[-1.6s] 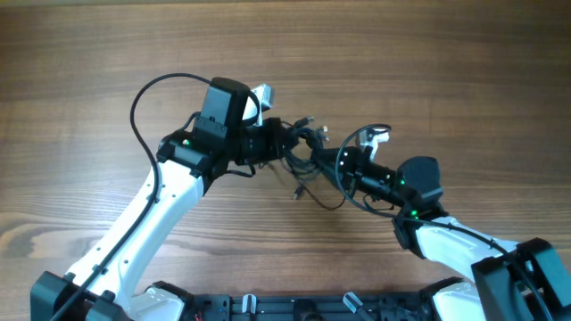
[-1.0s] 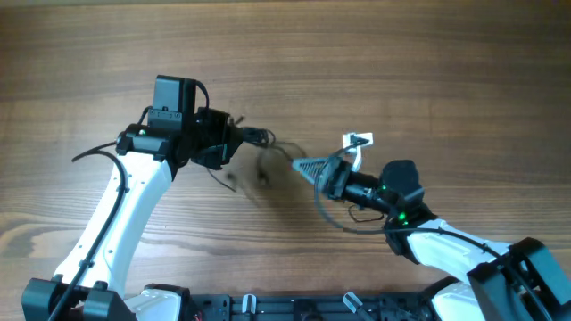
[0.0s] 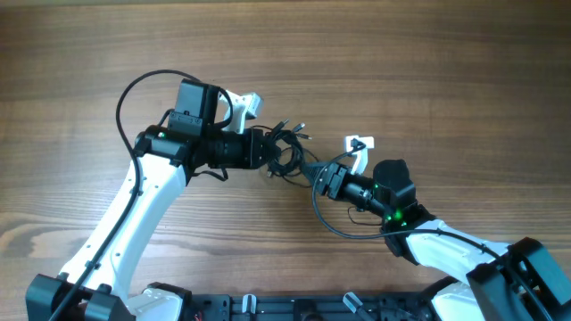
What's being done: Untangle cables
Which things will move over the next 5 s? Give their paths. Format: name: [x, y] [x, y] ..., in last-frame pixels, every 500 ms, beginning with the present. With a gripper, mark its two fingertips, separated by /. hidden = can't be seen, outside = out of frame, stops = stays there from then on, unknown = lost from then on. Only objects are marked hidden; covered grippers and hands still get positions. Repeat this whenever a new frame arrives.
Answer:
tangled black cables: [287, 153] [295, 153] [303, 153] [307, 147] [296, 132] [314, 146] [315, 135] [327, 128] [331, 138] [309, 121] [343, 159]
robot's left gripper: [278, 153]/[279, 153] [280, 140]/[281, 140] [295, 153]/[295, 153] [300, 146]/[300, 146] [285, 129]/[285, 129] [310, 151]/[310, 151] [290, 118]/[291, 118] [317, 124]/[318, 124] [324, 135]/[324, 135] [298, 117]/[299, 118] [333, 148]/[341, 158]
robot's right gripper: [302, 166]/[310, 168] [333, 150]/[342, 158] [321, 165]/[324, 161] [322, 168]/[322, 168] [325, 162]/[328, 165] [327, 169]/[332, 155] [342, 163]/[346, 160] [318, 159]/[324, 162] [355, 156]/[358, 143] [397, 126]/[406, 123] [344, 164]/[344, 163]

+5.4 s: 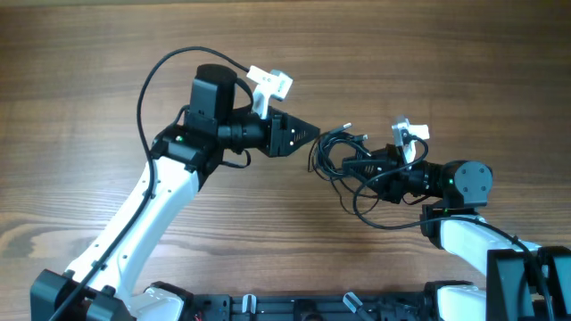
tangled black cables: [342, 159] [344, 157] [346, 155] [344, 153] [347, 151] [348, 150] [345, 149] [339, 148] [333, 147] [336, 148] [337, 146]
robot's left gripper: [308, 127]/[319, 133] [323, 131]/[331, 132] [325, 145]/[333, 142] [306, 125]/[317, 117] [324, 151]/[337, 144] [331, 153]/[343, 146] [335, 139]/[346, 136] [351, 134]/[351, 134] [267, 60]/[269, 55] [315, 135]/[327, 129] [341, 125]/[342, 124]
robot's right gripper: [344, 164]/[344, 163] [344, 157]/[344, 157] stops

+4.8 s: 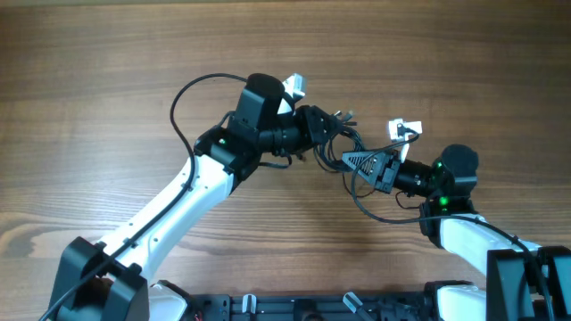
tangled black cables: [337, 148] [337, 143] [337, 149] [335, 147] [332, 146] [329, 146] [329, 147] [337, 145] [346, 140] [333, 154] [319, 168]
robot's left gripper: [331, 130]/[342, 126] [344, 92]/[344, 92] [302, 113]/[316, 90] [338, 106]/[343, 101] [254, 63]/[252, 28] [318, 135]/[319, 134] [259, 109]/[265, 68] [312, 157]/[346, 149] [319, 154]/[345, 159] [263, 119]/[263, 119] [245, 117]/[284, 110]
robot's right gripper: [343, 156]/[343, 156] [344, 152]/[344, 152] [343, 157]/[343, 157] [343, 157]/[343, 157] [343, 158]/[343, 157] [343, 157]/[343, 157] [343, 158]/[343, 157] [354, 142]/[355, 142] [353, 144]/[353, 145] [353, 146]/[353, 146] [341, 172]/[341, 171]

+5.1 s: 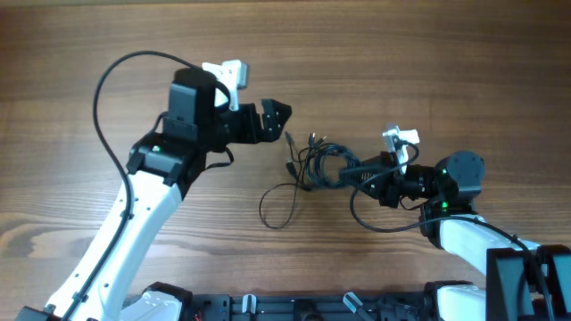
tangled black cables: [317, 171] [304, 155] [291, 139] [288, 122] [302, 105] [310, 92] [317, 102] [316, 118] [308, 128] [308, 128] [314, 123]
robot's left gripper: [251, 112]/[290, 113] [166, 97]/[201, 82] [210, 117]/[232, 111] [200, 139]/[227, 111] [280, 119]/[318, 138] [291, 87]/[331, 103] [310, 91]/[310, 92] [315, 152]/[315, 152] [301, 123]/[301, 123] [316, 129]/[316, 130] [310, 128]/[311, 128]
robot's right gripper: [341, 174]/[340, 173] [319, 104]/[319, 104] [303, 169]/[303, 169] [306, 106]/[306, 106] [316, 88]/[315, 90] [327, 72]/[326, 74] [335, 79]/[334, 82] [364, 109]/[378, 142] [330, 128]/[345, 131] [311, 117]/[321, 129] [354, 96]/[355, 96]

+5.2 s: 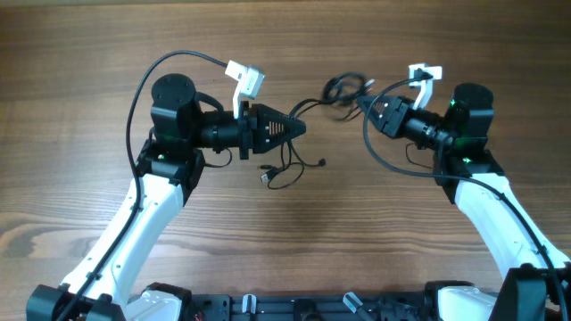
tangled black cables: [317, 120] [299, 146] [299, 148] [303, 144] [302, 143] [306, 131] [314, 149] [316, 158] [314, 161] [313, 164] [290, 156]
robot's left gripper: [304, 128]/[304, 128] [304, 133]/[304, 133] [311, 140]/[311, 140] [311, 130]/[311, 131] [311, 129]/[311, 129] [310, 133]/[310, 133] [299, 148]/[311, 157] [288, 117]/[302, 118] [298, 116]/[315, 106] [305, 106]/[318, 100] [205, 89]/[216, 72]
robot's right gripper: [358, 100]/[363, 100] [321, 132]/[336, 122] [309, 134]/[329, 127] [335, 124]/[355, 132] [306, 138]/[326, 135] [322, 115]/[323, 115] [331, 126]/[331, 126] [331, 140]/[331, 140] [332, 147]/[332, 147] [327, 148]/[327, 147] [295, 103]/[296, 102]

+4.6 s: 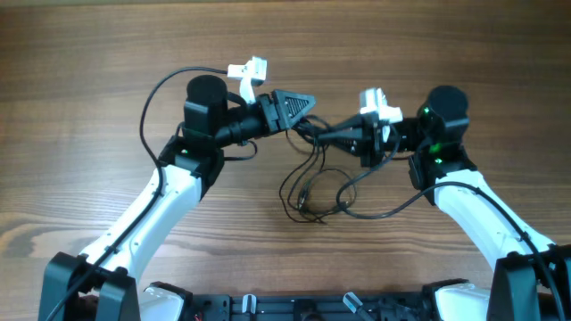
tangled black cables: [312, 165] [285, 154] [287, 141] [282, 147] [293, 148] [318, 141] [327, 141] [327, 141] [314, 144] [301, 143] [287, 140]
robot's left gripper: [303, 105]/[314, 101] [209, 92]/[219, 80] [228, 108]/[234, 113] [266, 104]/[283, 112] [202, 130]/[223, 103] [180, 119]/[181, 117] [261, 132]/[284, 122] [275, 133]/[302, 123] [304, 157]/[318, 153] [236, 157]/[239, 154] [247, 153]/[247, 152]
robot's right gripper: [319, 136]/[319, 136] [280, 114]/[280, 114] [286, 92]/[285, 92] [274, 112]/[274, 111] [282, 114]/[282, 114] [326, 102]/[326, 104] [372, 104]/[402, 116] [353, 119]/[368, 121] [332, 122]/[332, 122] [499, 90]/[500, 90] [408, 130]/[434, 147]

